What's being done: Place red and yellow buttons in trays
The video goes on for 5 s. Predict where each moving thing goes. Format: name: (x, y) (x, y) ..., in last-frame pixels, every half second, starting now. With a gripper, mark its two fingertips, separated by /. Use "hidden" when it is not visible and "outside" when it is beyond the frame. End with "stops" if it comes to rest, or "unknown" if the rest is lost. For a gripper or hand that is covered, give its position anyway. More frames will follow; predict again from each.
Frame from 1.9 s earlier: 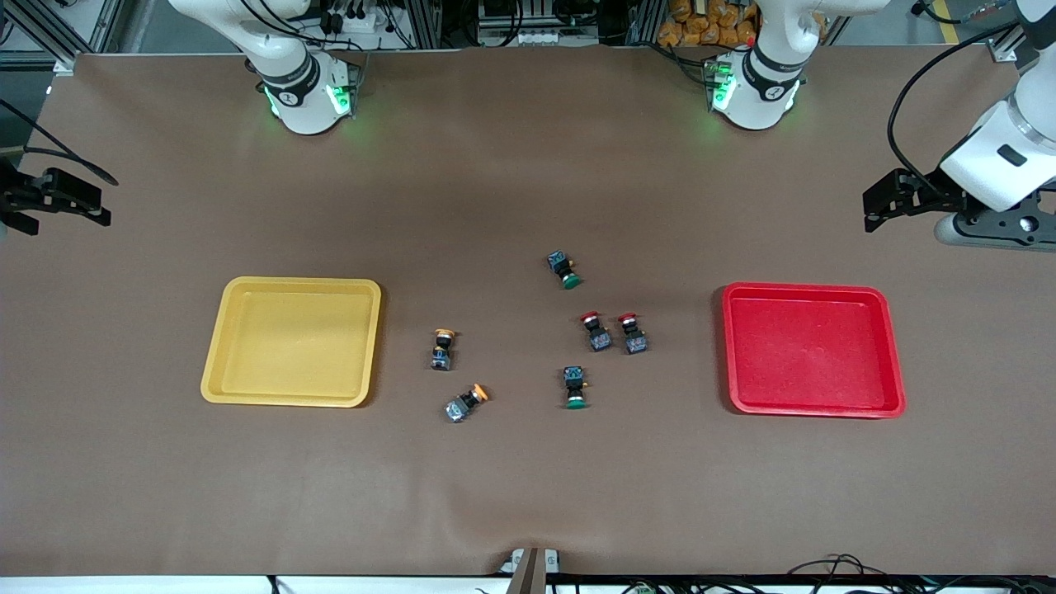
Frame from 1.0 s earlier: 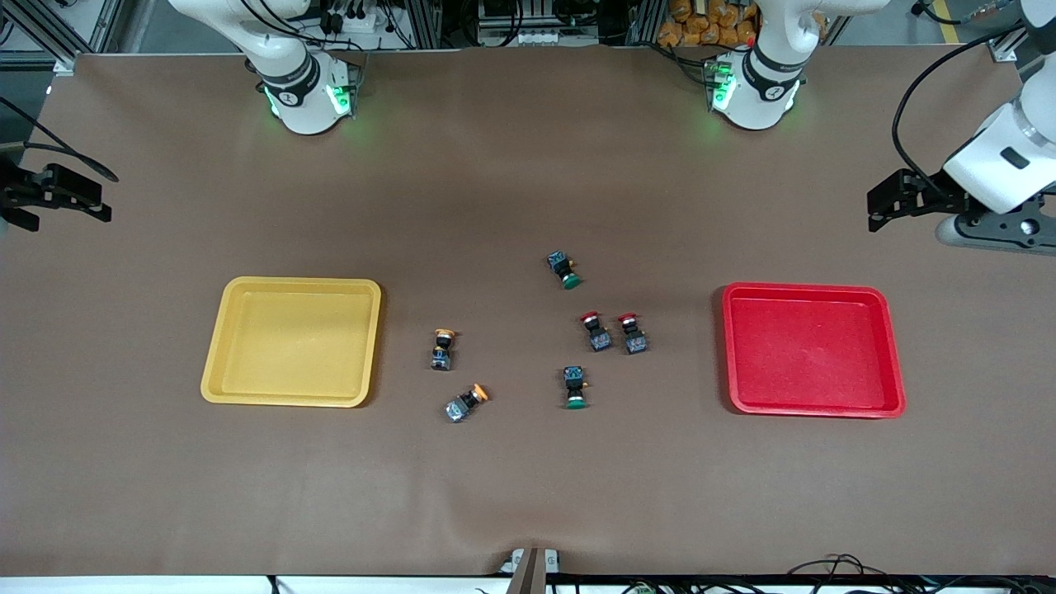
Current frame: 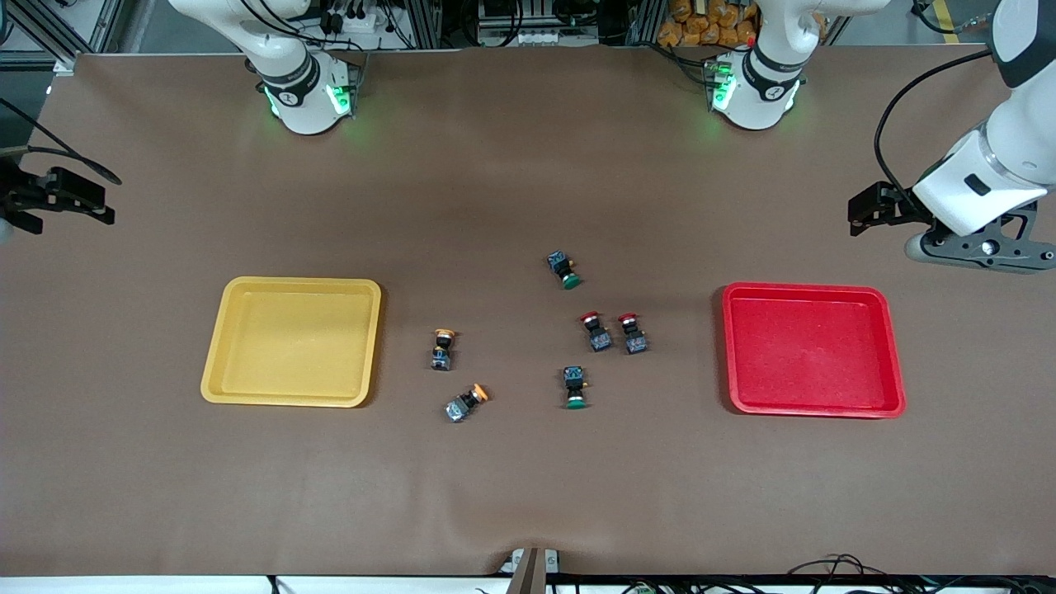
yellow push button: (442, 350) (442, 350) (442, 350) (442, 350) (442, 350) (442, 350) (442, 350) (442, 350) (442, 349) (423, 335) (311, 254)
red push button: (634, 333) (634, 333) (634, 333) (634, 333) (634, 333) (634, 333) (634, 333) hidden (641, 335) (732, 340) (806, 335)
robot's left gripper: (855, 232)/(924, 240) (840, 241)/(907, 249) (771, 294)/(832, 299) (712, 331)/(764, 330) (666, 342)/(711, 333) (634, 351)/(674, 338) (623, 352)/(663, 339) (618, 347)/(654, 336) (639, 346)/(656, 341) (729, 352)/(749, 349) (798, 348)/(818, 348)
robot's right gripper: (46, 228)/(112, 218) (107, 236)/(172, 223) (217, 253)/(280, 246) (330, 269)/(389, 268) (387, 323)/(438, 325) (405, 353)/(450, 358) (414, 348)/(457, 353) (420, 350)/(459, 355) (433, 354)/(448, 356) (414, 341)/(430, 344) (301, 258)/(321, 261)

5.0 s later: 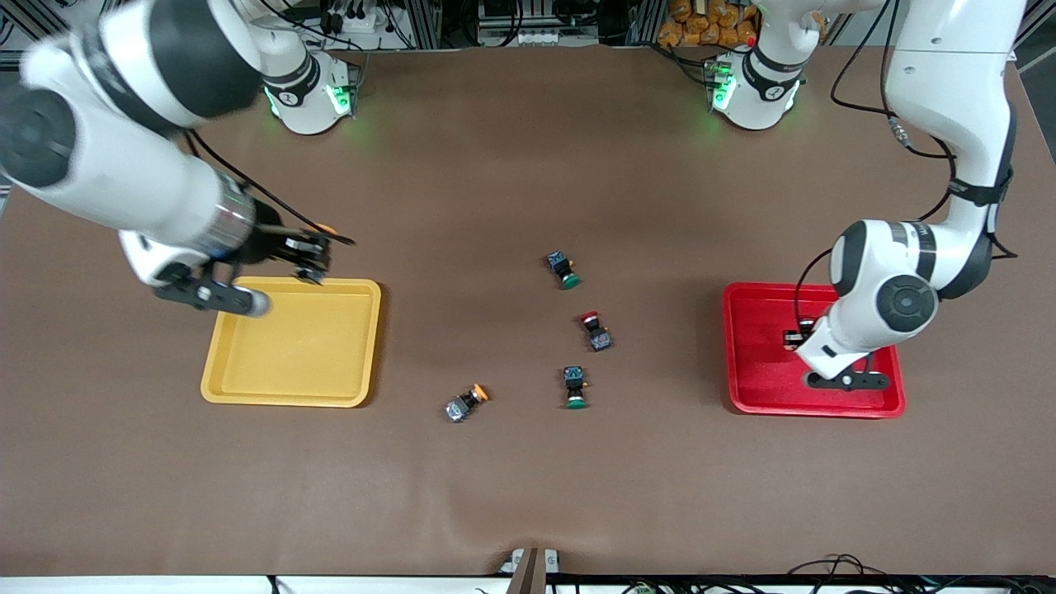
yellow push button: (314, 254) (209, 241) (133, 249) (192, 290) (241, 326) (256, 341) (257, 343) (257, 343) hidden (257, 343) (257, 343)
red push button: (805, 335) (838, 332) (832, 337) (832, 337) (832, 337) (832, 337) (832, 337) (832, 337) (832, 337) (832, 337) hidden
robot's left gripper: (797, 348)/(817, 348) (826, 343)/(847, 344) (807, 345)/(854, 350) (725, 327)/(774, 323) (627, 324)/(671, 308) (597, 332)/(638, 315) (589, 341)/(628, 324) (586, 347)/(625, 330) (592, 346)/(615, 335) (626, 354)/(644, 347) (714, 360)/(735, 358)
robot's right gripper: (303, 259)/(323, 262) (204, 248)/(225, 249) (124, 255)/(145, 254) (188, 303)/(205, 302) (235, 333)/(251, 332) (243, 342)/(259, 342) (225, 343)/(268, 341) (213, 353)/(259, 353) (284, 347)/(335, 354) (403, 383)/(448, 398) (436, 399)/(472, 421)

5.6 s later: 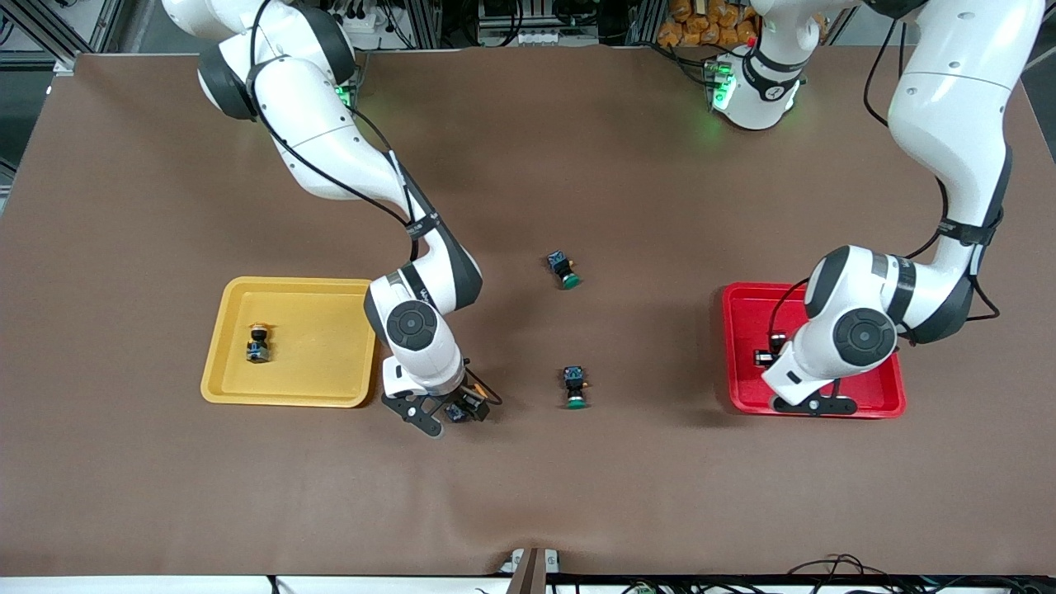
yellow push button: (467, 403) (462, 398) (438, 380) (300, 302) (226, 264) (261, 294) (296, 324) (319, 343) stops
robot's left gripper: (770, 364)/(791, 364) (771, 360)/(793, 361) (785, 363)/(835, 363) (819, 312)/(881, 305) (837, 282)/(901, 273) (841, 283)/(907, 274) (844, 283)/(910, 274) (870, 275)/(936, 266) (876, 270)/(939, 260) (895, 251)/(958, 240) (892, 237)/(955, 226)
robot's right gripper: (441, 393)/(474, 415) (452, 403)/(468, 413) (420, 380)/(440, 390) (261, 292)/(289, 298) (217, 279)/(242, 279) (275, 325)/(296, 325) (302, 344)/(321, 344) (287, 345)/(329, 346) (230, 326)/(279, 326) (92, 258)/(152, 253) (39, 254)/(107, 249)

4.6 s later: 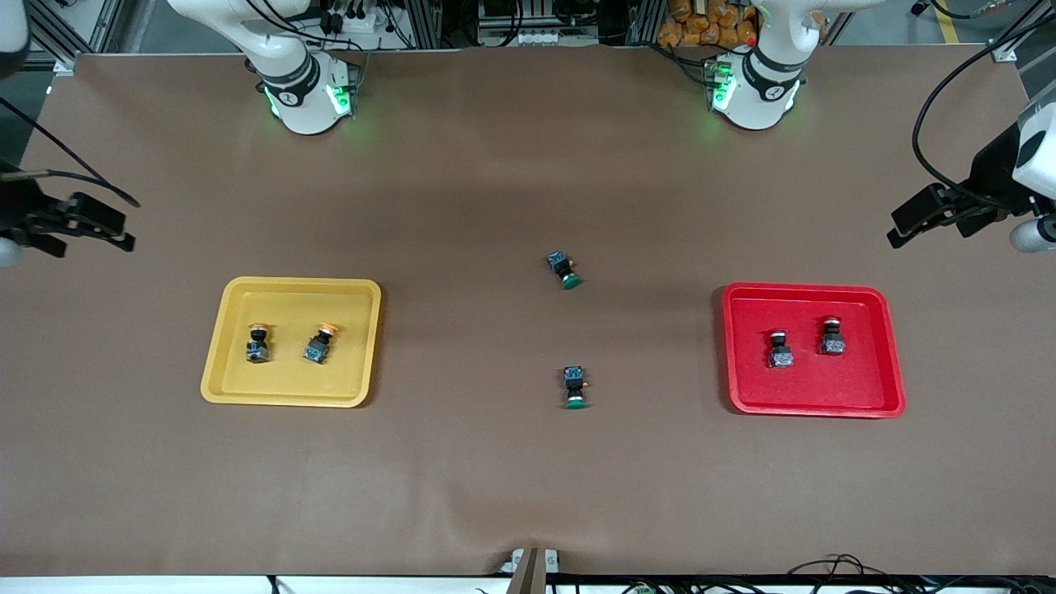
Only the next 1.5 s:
robot's right gripper: (68, 252)/(131, 246) (35, 255)/(103, 250) (40, 263)/(107, 257) (76, 256)/(142, 245)

